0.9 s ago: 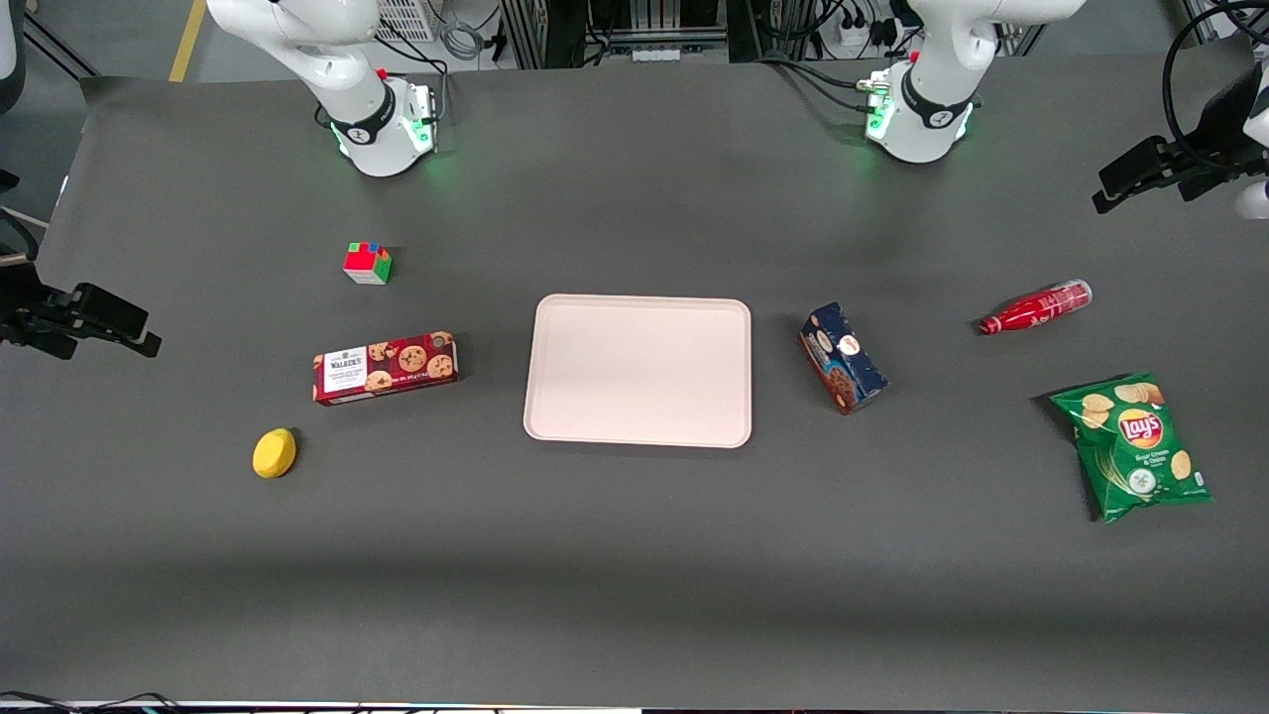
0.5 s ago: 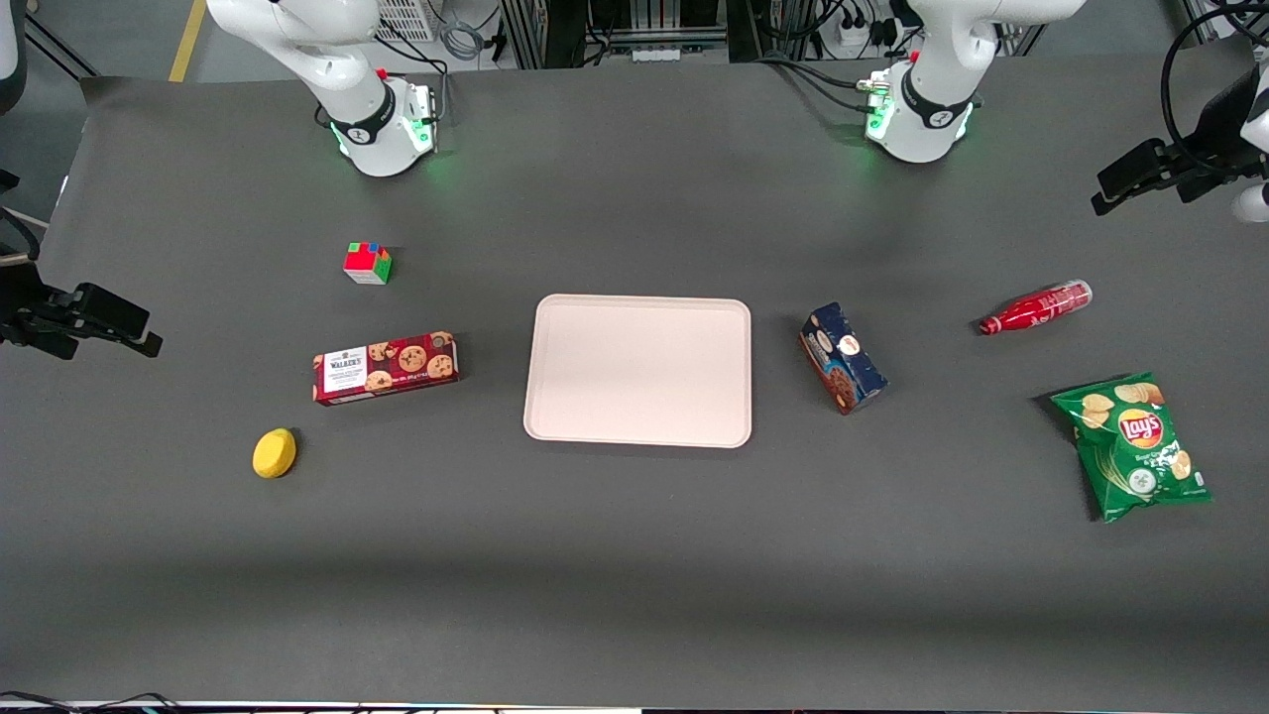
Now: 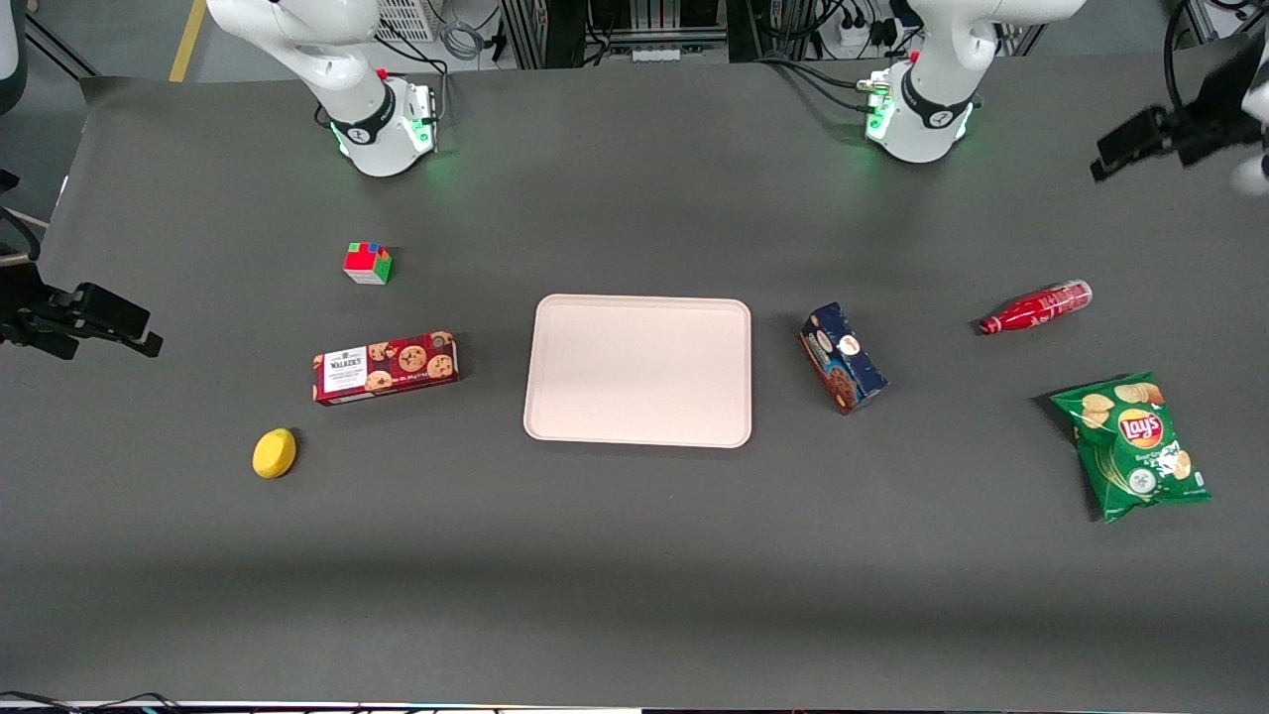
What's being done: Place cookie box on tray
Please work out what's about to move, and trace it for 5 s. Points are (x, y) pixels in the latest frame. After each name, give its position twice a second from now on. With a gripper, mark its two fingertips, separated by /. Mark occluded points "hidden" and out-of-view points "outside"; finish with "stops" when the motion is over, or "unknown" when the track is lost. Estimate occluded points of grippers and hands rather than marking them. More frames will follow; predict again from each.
blue cookie box: (843, 357) (843, 357) (843, 357) (843, 357) (843, 357) (845, 363) (869, 353) hidden hidden hidden (728, 367)
right gripper: (1092, 165)/(1098, 178) (973, 123)/(982, 141) (894, 273)/(918, 274) (834, 380)/(871, 364) (831, 367)/(863, 352) (835, 369)/(863, 355) (846, 360)/(876, 347) (760, 363)/(789, 359) (717, 368)/(745, 368) (712, 371)/(747, 371) (726, 373)/(767, 373)

